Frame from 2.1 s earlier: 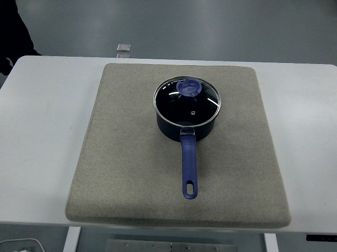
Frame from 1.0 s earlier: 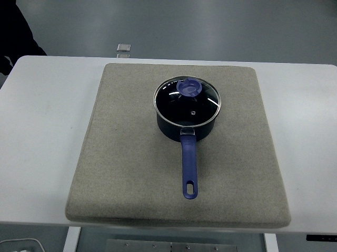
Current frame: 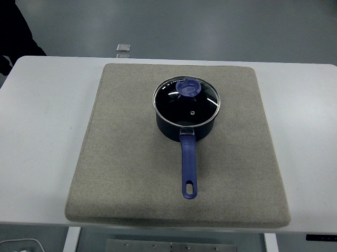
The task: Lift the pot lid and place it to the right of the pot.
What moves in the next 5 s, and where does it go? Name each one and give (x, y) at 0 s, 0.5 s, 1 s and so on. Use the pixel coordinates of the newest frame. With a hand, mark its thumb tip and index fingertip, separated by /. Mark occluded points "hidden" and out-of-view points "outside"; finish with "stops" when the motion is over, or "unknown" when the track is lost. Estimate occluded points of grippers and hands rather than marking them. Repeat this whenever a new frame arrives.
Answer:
white and black robot hand: outside outside outside outside (290, 30)/(247, 0) (274, 57)/(230, 15) (263, 77)/(221, 42) (252, 85)/(212, 52) (240, 93)/(203, 61) (230, 94)/(195, 64) (217, 98)/(183, 69)

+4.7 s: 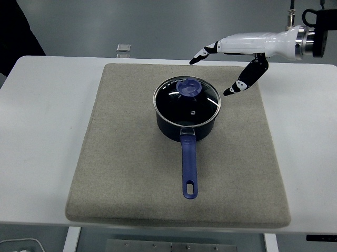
white and black robot hand: (224, 94)/(190, 64) (213, 101)/(178, 73) (210, 104)/(176, 77) (208, 103)/(171, 77) (204, 105)/(169, 79) (200, 102)/(164, 76) (202, 103)/(167, 78) (206, 104)/(172, 80) (209, 101)/(175, 77) (203, 103)/(167, 80) (204, 102)/(170, 78)

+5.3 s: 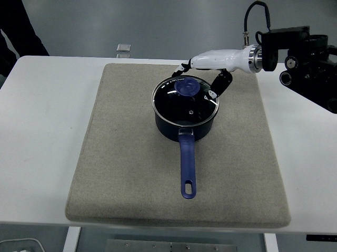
glass lid with blue knob: (185, 100) (185, 100) (185, 100) (185, 100) (185, 100) (187, 101) (190, 104) (191, 104) (193, 102) (196, 93) (206, 77)
dark saucepan with blue handle: (185, 121) (185, 121) (185, 121) (185, 121) (185, 121) (187, 122) (189, 125) (191, 125) stops
white and black robot hand: (205, 101)/(172, 77) (203, 101)/(170, 76) (201, 102)/(168, 77) (196, 104)/(164, 80) (196, 105)/(166, 82) (196, 105)/(172, 89) (196, 105)/(176, 93) (197, 104)/(177, 93) (199, 101)/(178, 90) (202, 92)/(182, 81) (209, 76)/(194, 67)

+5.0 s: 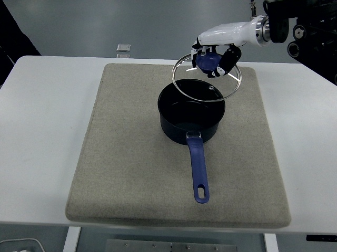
glass lid with blue knob: (206, 77) (223, 65) (236, 65) (252, 74) (258, 83) (261, 94) (257, 99) (255, 102) (244, 102) (241, 102) (241, 102)
white and black robot hand: (209, 76)/(194, 67) (224, 64)/(212, 54) (237, 64)/(225, 54) (252, 72)/(241, 63) (259, 82)/(247, 72) (261, 93)/(250, 83) (257, 98)/(246, 89) (255, 100)/(245, 90) (250, 96)/(232, 75) (249, 95)/(229, 71) (250, 95)/(230, 71)

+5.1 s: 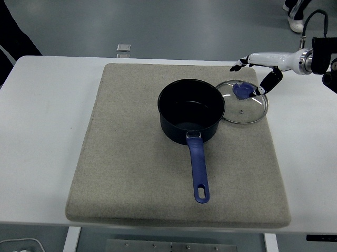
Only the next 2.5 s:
white and black robot hand: (250, 96)/(230, 71) (250, 96)/(231, 70) (240, 71)/(230, 39) (249, 18)/(263, 4) (249, 19)/(260, 8) (258, 14)/(270, 5)

